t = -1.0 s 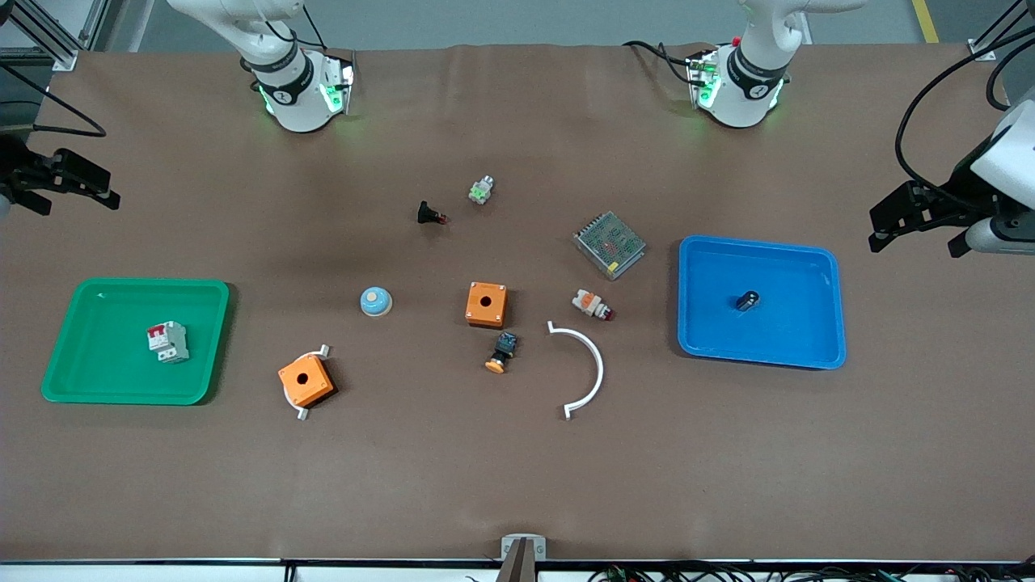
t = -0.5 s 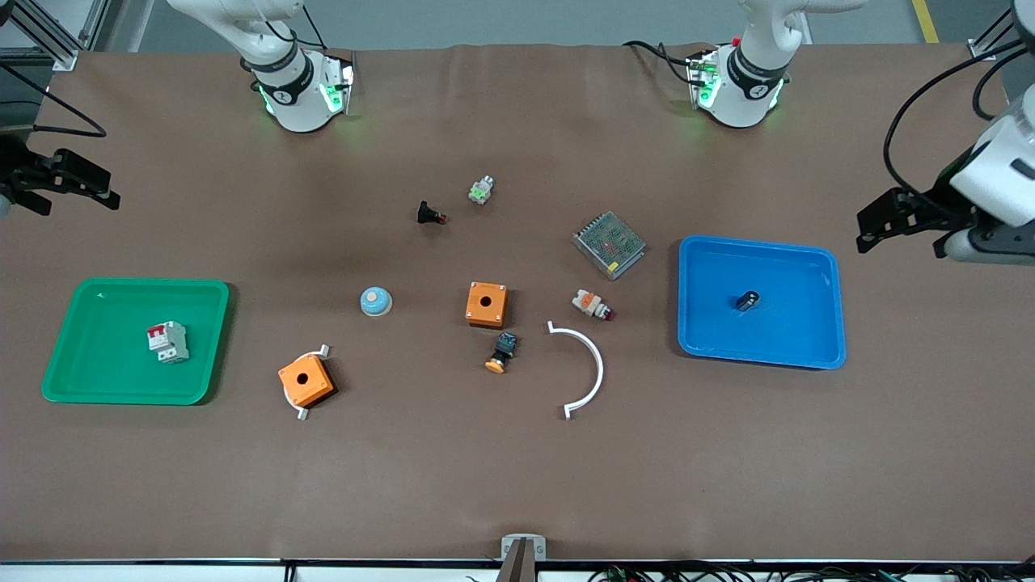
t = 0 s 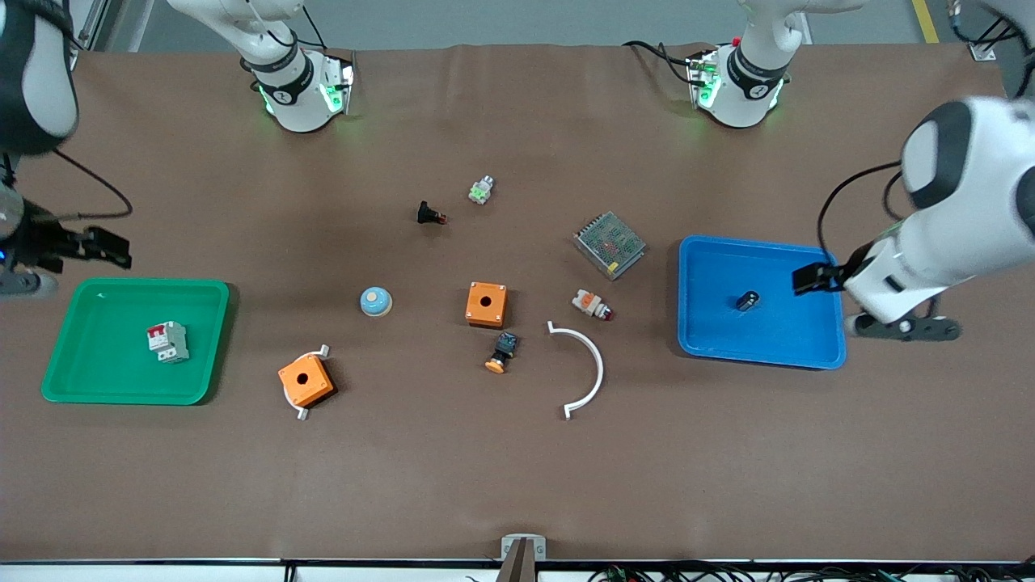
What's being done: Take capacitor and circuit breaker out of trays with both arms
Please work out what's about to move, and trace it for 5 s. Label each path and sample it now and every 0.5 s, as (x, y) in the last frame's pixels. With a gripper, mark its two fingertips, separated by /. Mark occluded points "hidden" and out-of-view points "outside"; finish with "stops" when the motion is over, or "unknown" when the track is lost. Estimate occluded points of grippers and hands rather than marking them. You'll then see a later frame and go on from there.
white and red circuit breaker: (168, 341) (168, 341) (168, 341) (168, 341) (164, 341) (190, 340) (278, 336) (375, 338) (400, 339) stops
small black capacitor: (747, 301) (747, 301) (747, 301) (747, 301) hidden hidden hidden hidden hidden hidden (556, 365)
robot's left gripper: (799, 290)/(855, 293) (742, 304)/(788, 307) (724, 300)/(765, 303) (735, 300)/(750, 301) (733, 318)/(749, 320) (667, 346)/(685, 346) (591, 358)/(607, 355) (557, 368)/(572, 365) (547, 366)/(564, 363) (541, 378)/(580, 372) (582, 381)/(629, 370)
robot's right gripper: (63, 267)/(127, 263) (85, 328)/(138, 316) (129, 345)/(171, 332) (137, 350)/(174, 336) (149, 344)/(166, 337) (144, 337)/(164, 329) (259, 330)/(280, 327) (374, 331)/(393, 332) (386, 334)/(412, 336) (337, 323)/(384, 330) (267, 295)/(319, 300)

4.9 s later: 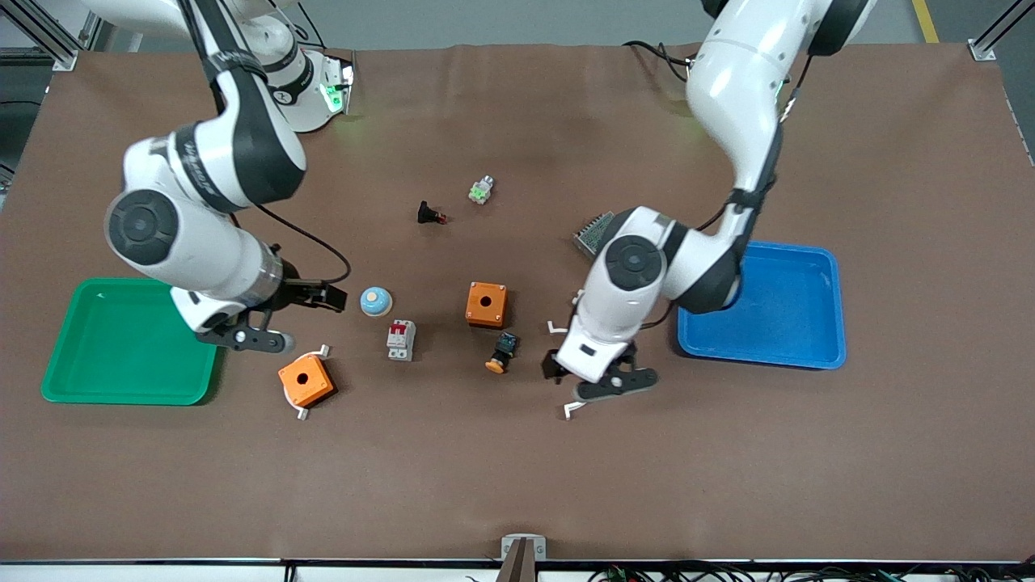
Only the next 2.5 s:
robot's left gripper: (557, 380)/(604, 370) (664, 367)/(716, 351) (773, 308)/(835, 300) (845, 233)/(911, 232) (848, 217)/(915, 217) (850, 215)/(919, 216)
robot's right gripper: (287, 299)/(338, 306) (160, 279)/(217, 278) (60, 232)/(122, 230) (48, 207)/(113, 204) stops

